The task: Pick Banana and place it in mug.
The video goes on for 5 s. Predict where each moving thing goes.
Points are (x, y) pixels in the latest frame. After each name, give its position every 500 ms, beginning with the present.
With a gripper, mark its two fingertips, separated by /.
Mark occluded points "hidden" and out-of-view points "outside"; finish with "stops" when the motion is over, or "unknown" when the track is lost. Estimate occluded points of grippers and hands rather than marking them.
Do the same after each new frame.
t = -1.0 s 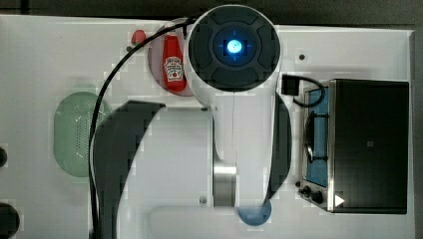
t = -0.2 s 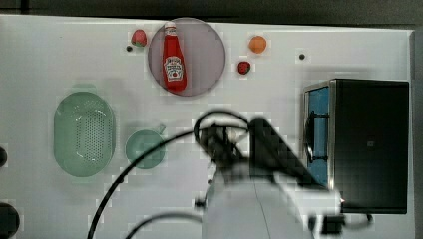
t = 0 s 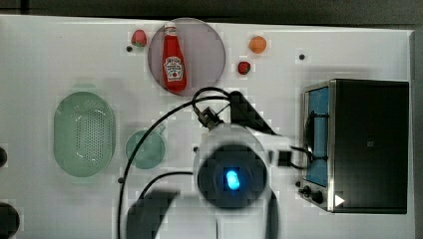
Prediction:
peeled yellow toy banana: hidden (219, 137) hidden (219, 137) (217, 137) (217, 137) (211, 133) hidden hidden hidden (147, 142)
gripper: (241, 154)/(215, 123) (236, 164)/(217, 140) (230, 150)/(212, 129) (228, 152)/(216, 138) (222, 143)/(216, 135) (229, 145)/(222, 136) (224, 145)/(214, 133) (146, 163)/(136, 150) (113, 162)/(104, 151) (139, 152)/(133, 142) (139, 165)/(126, 140)

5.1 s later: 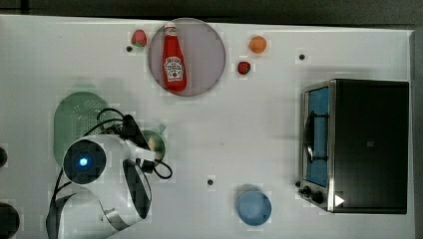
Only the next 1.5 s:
gripper: (139, 164)/(124, 136) (147, 165)/(132, 134) (187, 153)/(163, 113) (273, 171)/(251, 126)

